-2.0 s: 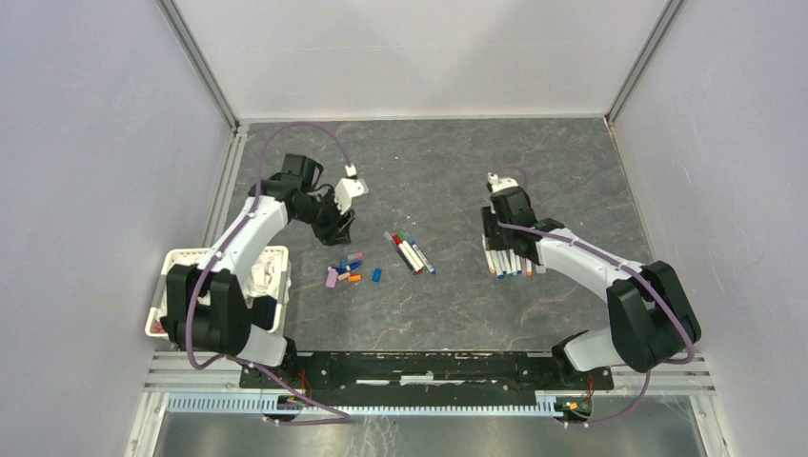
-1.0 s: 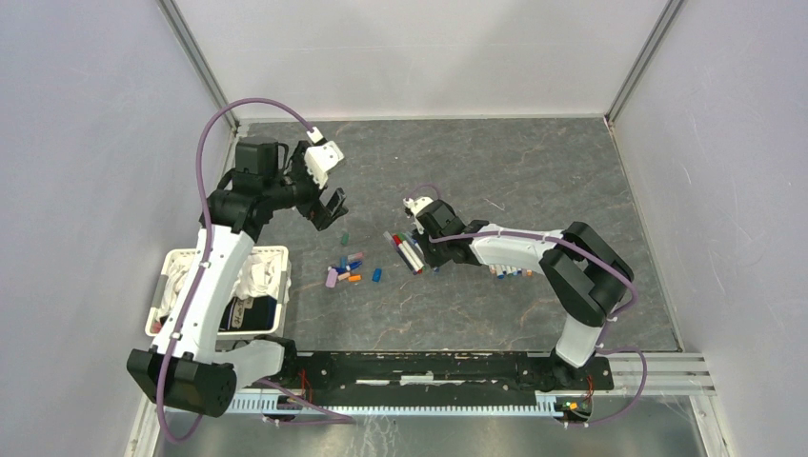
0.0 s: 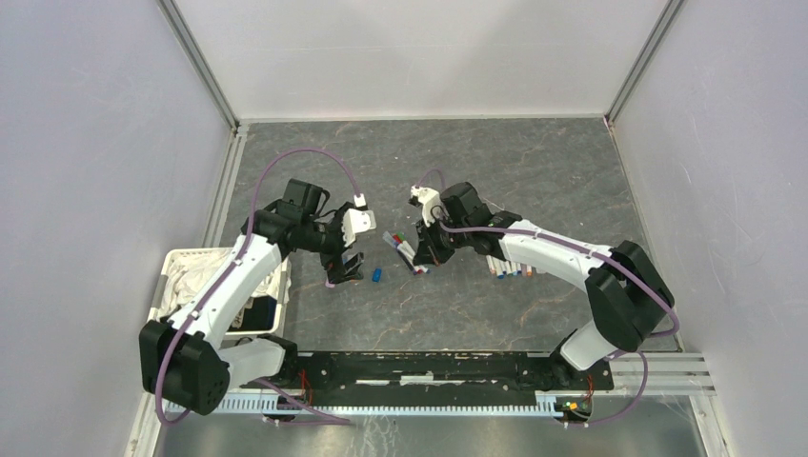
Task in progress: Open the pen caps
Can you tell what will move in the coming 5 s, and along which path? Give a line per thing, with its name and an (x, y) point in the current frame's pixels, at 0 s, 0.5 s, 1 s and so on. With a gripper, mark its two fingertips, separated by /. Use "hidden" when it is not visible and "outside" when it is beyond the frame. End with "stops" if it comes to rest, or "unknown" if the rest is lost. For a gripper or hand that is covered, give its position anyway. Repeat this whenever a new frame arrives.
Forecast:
white pen with blue tip: (413, 258) (396, 281) (389, 287) (389, 289) (391, 284) (400, 267) (408, 259) (463, 317) (426, 274) (407, 278) hidden
translucent blue pen cap: (396, 241) (376, 268) hidden hidden hidden (379, 260) (387, 252) (440, 315) (404, 266) (384, 270) hidden
robot's left gripper: (356, 242)/(363, 275) (370, 263)/(368, 289) (372, 280)/(371, 290) (371, 287)/(370, 289) (372, 277)/(371, 280) (377, 258)/(376, 261) (381, 248)/(380, 251) (319, 238)/(318, 244) (359, 248)/(358, 274) (375, 258)/(374, 280) (381, 278)/(380, 282)
robot's right gripper: (416, 260)/(416, 260) (403, 293)/(403, 293) (397, 291)/(397, 291) (381, 294)/(384, 290) (384, 287)/(384, 287) (393, 268)/(393, 268) (403, 257)/(403, 257) (457, 319)/(457, 319) (422, 274)/(423, 273) (401, 272)/(401, 272) (389, 270)/(389, 270)

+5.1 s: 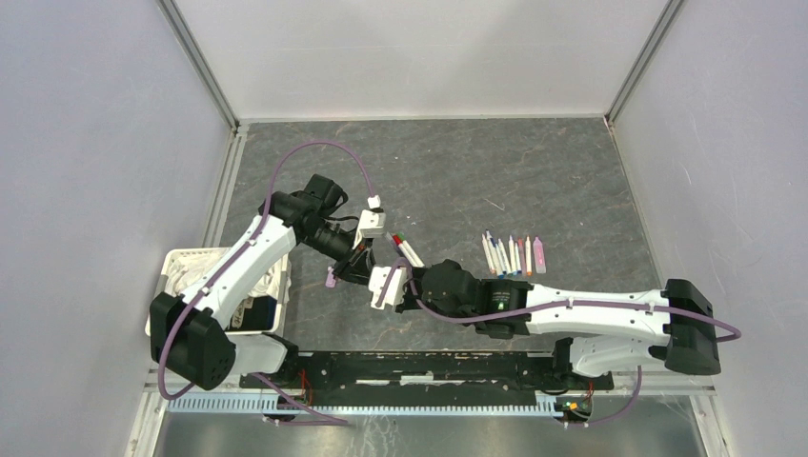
white pen with blue tip: hidden hidden hidden (386, 279) (387, 281) (389, 286) (391, 289) (405, 284) (433, 304) (422, 282) (414, 280)
translucent blue pen cap: hidden hidden hidden (365, 275) hidden hidden hidden (384, 272) (407, 297) hidden hidden
robot's left gripper: (381, 282)/(380, 285) (379, 289)/(378, 292) (378, 293)/(378, 295) (368, 282)/(368, 285) (366, 272)/(365, 276) (368, 277)/(366, 280) (367, 280)/(366, 283) (329, 224)/(329, 227) (334, 251)/(334, 251) (381, 266)/(373, 285) (393, 270)/(390, 280)
robot's right gripper: (389, 273)/(389, 273) (388, 277)/(388, 277) (383, 279)/(383, 279) (393, 264)/(403, 237) (381, 300)/(384, 285) (364, 290)/(365, 288) (364, 293)/(364, 292) (423, 313)/(423, 312) (426, 319)/(426, 318) (402, 286)/(402, 285) (395, 285)/(395, 284)

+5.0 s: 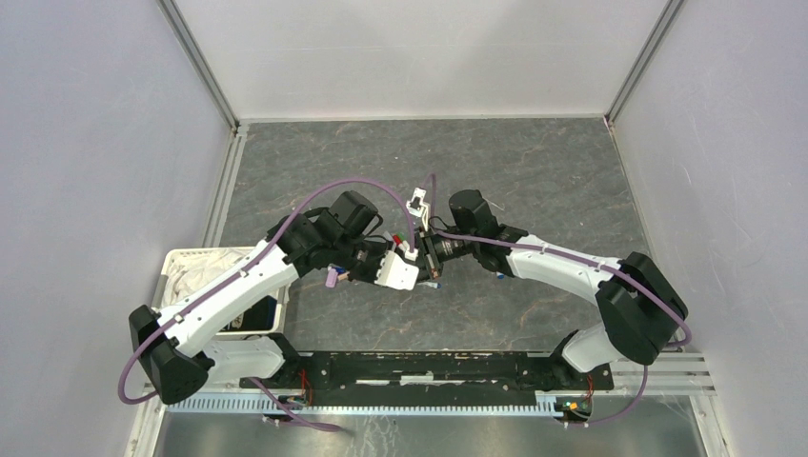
white pen with blue tip: (414, 280) (413, 280) (408, 284) (397, 289) (393, 287) (408, 263) (426, 289) (436, 309) (417, 282) (410, 275) (404, 284)
translucent blue pen cap: hidden hidden hidden hidden hidden (388, 252) (402, 284) (419, 317) hidden hidden hidden
robot's left gripper: (393, 269)/(389, 279) (391, 273)/(387, 284) (391, 276)/(390, 278) (381, 280)/(380, 282) (373, 279)/(372, 282) (382, 242)/(381, 245) (337, 230)/(337, 230) (385, 246)/(374, 277) (399, 260)/(388, 286) (397, 265)/(396, 269) (389, 276)/(388, 279)
robot's right gripper: (395, 285)/(395, 284) (393, 286)/(393, 285) (388, 288)/(389, 286) (378, 292)/(378, 292) (370, 291)/(371, 291) (397, 258)/(397, 258) (454, 346)/(454, 346) (418, 297)/(418, 297) (399, 274)/(399, 274) (396, 272)/(396, 272) (387, 284)/(388, 284)

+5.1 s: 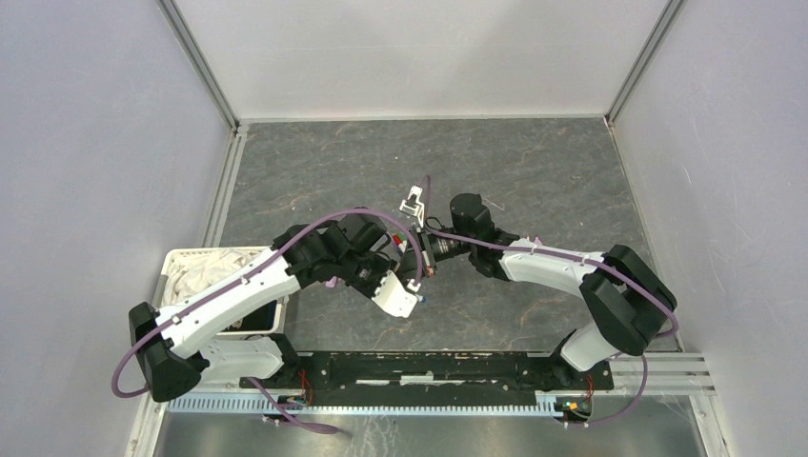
white pen with blue tip: (403, 287) (404, 290) (404, 290) (403, 290) (397, 284) (386, 268) (375, 260) (399, 279) (409, 283) (407, 279) (402, 275)
robot's left gripper: (389, 277)/(386, 281) (387, 271)/(382, 281) (385, 278)/(383, 280) (384, 280)/(383, 282) (378, 275)/(376, 278) (334, 221)/(333, 223) (363, 245)/(361, 248) (387, 268)/(386, 271) (390, 268)/(388, 270) (389, 265)/(387, 268) (384, 265)/(382, 268)
robot's right gripper: (388, 286)/(388, 286) (390, 290)/(390, 290) (389, 288)/(389, 288) (379, 297)/(379, 296) (372, 291)/(372, 291) (426, 299)/(426, 299) (432, 306)/(437, 303) (395, 270)/(398, 266) (383, 280)/(384, 279) (380, 280)/(381, 280) (375, 281)/(375, 281)

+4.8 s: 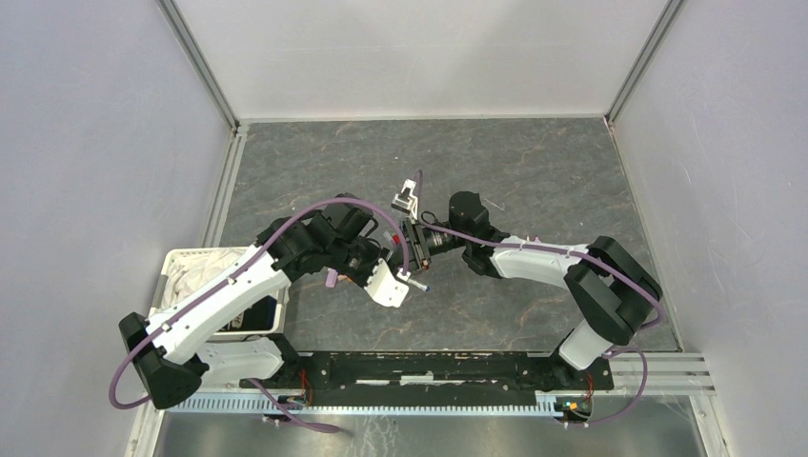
white pen with blue tip: (405, 278) (397, 272) (424, 279) (453, 314) (434, 284) (424, 282) (413, 280) (461, 318) (461, 292) (470, 268) (477, 260)
translucent blue pen cap: hidden hidden (404, 266) (434, 313) hidden hidden hidden hidden hidden hidden hidden
robot's left gripper: (388, 265)/(386, 268) (382, 265)/(380, 268) (374, 243)/(373, 246) (376, 263)/(376, 263) (411, 263)/(397, 287) (405, 269)/(403, 272) (396, 268)/(395, 269) (361, 234)/(360, 235) (368, 246)/(367, 248) (378, 240)/(378, 241) (371, 241)/(371, 242)
robot's right gripper: (379, 279)/(379, 280) (373, 280)/(373, 280) (399, 277)/(400, 277) (432, 311)/(433, 311) (410, 284)/(410, 284) (400, 285)/(400, 284) (388, 286)/(389, 286) (411, 295)/(411, 294) (434, 308)/(435, 308) (455, 261)/(457, 261) (467, 253)/(468, 253)

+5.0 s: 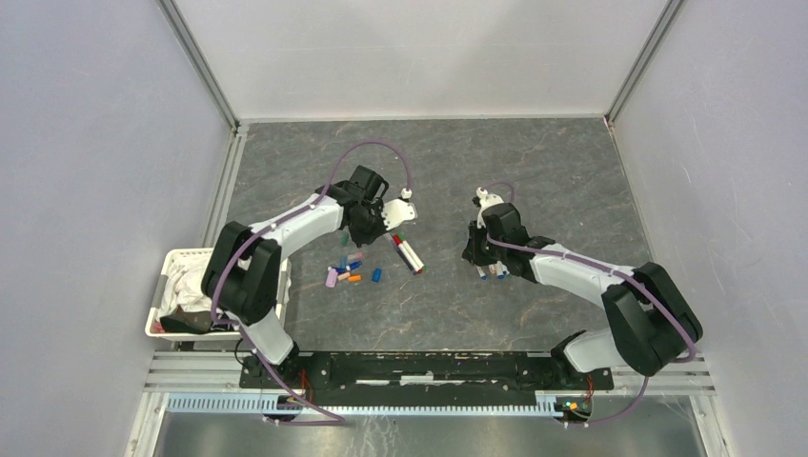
white pen with blue tip: (477, 260) (476, 261) (478, 264) (491, 258) stops
white marker with green cap: (410, 252) (410, 252) (410, 252) (410, 252) (410, 252) (410, 252) (410, 252) (414, 251) (428, 246) (428, 240) (398, 283)
robot's left gripper: (370, 239)/(371, 241) (368, 247)/(369, 251) (365, 249)/(370, 262) (364, 220)/(374, 244) (351, 200)/(367, 230) (345, 200)/(364, 229) (328, 178)/(353, 207) (330, 187)/(354, 215) (332, 192)/(355, 220) (353, 226)/(363, 258) (372, 253)/(367, 286)
robot's right gripper: (466, 253)/(468, 253) (467, 250)/(474, 248) (472, 249)/(474, 249) (475, 243)/(475, 243) (509, 240)/(509, 240) (503, 240)/(515, 239) (431, 231)/(439, 227) (412, 248)/(418, 244) (415, 247)/(418, 245) (427, 239)/(427, 239) (398, 283)/(398, 283)

